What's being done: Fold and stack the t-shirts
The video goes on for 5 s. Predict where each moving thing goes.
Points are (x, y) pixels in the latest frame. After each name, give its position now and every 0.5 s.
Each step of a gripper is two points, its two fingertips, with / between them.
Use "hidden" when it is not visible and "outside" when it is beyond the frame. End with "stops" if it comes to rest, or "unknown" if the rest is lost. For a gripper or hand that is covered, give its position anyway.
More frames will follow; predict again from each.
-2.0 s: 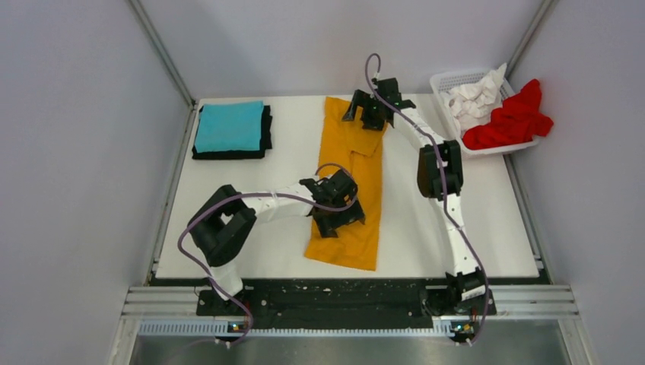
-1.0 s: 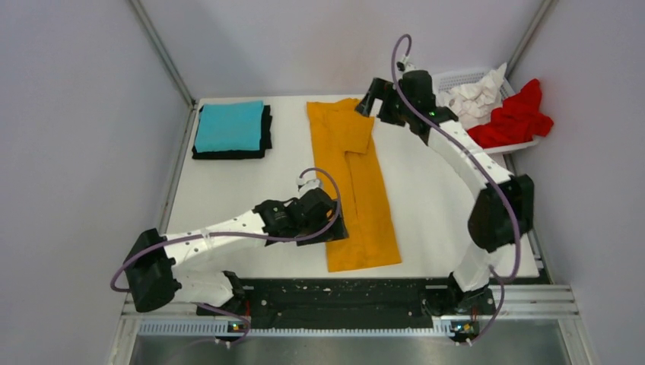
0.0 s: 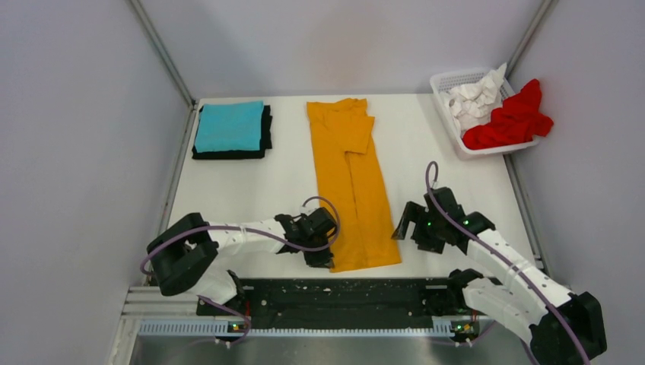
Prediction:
orange t-shirt: (353, 188) (350, 188) (349, 188) (346, 192) (346, 183) (346, 171) (346, 164) stops
robot's left gripper: (332, 266)/(333, 266) (326, 266)/(326, 266) (322, 266)/(322, 266) (318, 268)/(318, 268) (313, 265)/(313, 265) (319, 207)/(319, 207) (323, 177)/(323, 177) (317, 170)/(317, 170) (314, 172)/(322, 167) (299, 174)/(323, 163) (298, 216)/(319, 206)
robot's right gripper: (393, 236)/(417, 246) (392, 259)/(408, 264) (388, 265)/(391, 266) (383, 272)/(383, 272) (375, 268)/(376, 268) (370, 210)/(371, 210) (373, 177)/(373, 177) (369, 171)/(369, 171) (371, 167)/(374, 168) (365, 164)/(390, 169) (370, 202)/(394, 209)

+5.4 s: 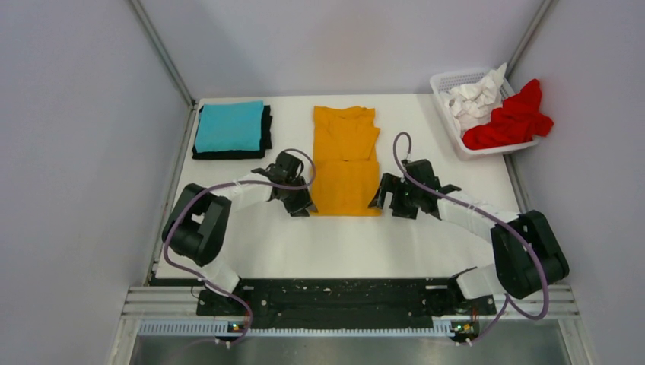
orange t-shirt: (346, 161) (346, 162) (347, 167) (348, 181) (349, 186) (349, 182) (351, 172) (350, 172) (351, 173) (346, 171) (312, 157)
robot's left gripper: (309, 214)/(317, 210) (317, 213)/(317, 213) (315, 218)/(315, 218) (315, 223)/(315, 223) (311, 188)/(311, 188) (316, 153)/(316, 153) (323, 139)/(323, 139) (307, 154)/(327, 144) (314, 169)/(331, 164) (328, 168)/(328, 168) (286, 147)/(286, 147)
robot's right gripper: (370, 205)/(392, 212) (372, 210)/(383, 215) (379, 219)/(379, 219) (379, 227)/(379, 227) (381, 192)/(381, 192) (387, 160)/(388, 160) (385, 147)/(387, 147) (378, 140)/(400, 146) (392, 154)/(417, 161) (400, 157)/(427, 163) (403, 160)/(430, 166)

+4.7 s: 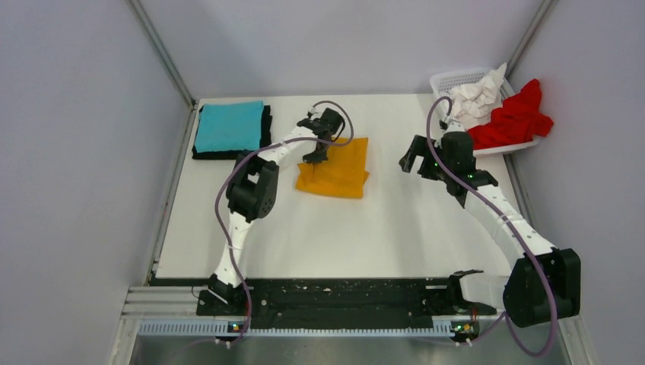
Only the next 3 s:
orange t-shirt: (336, 167) (292, 147) (259, 126) (252, 115) (241, 119) (233, 123) (230, 123)
robot's left gripper: (309, 162)/(309, 162) (269, 131)/(269, 131) (248, 104)/(248, 104) (243, 90)/(243, 90) (218, 96)/(218, 96) (188, 113)/(214, 111) (215, 134)/(241, 121)
robot's right gripper: (402, 161)/(428, 167) (405, 160)/(432, 165) (408, 159)/(436, 165) (410, 159)/(439, 165) (412, 161)/(441, 168) (416, 164)/(445, 171) (427, 169)/(456, 180)

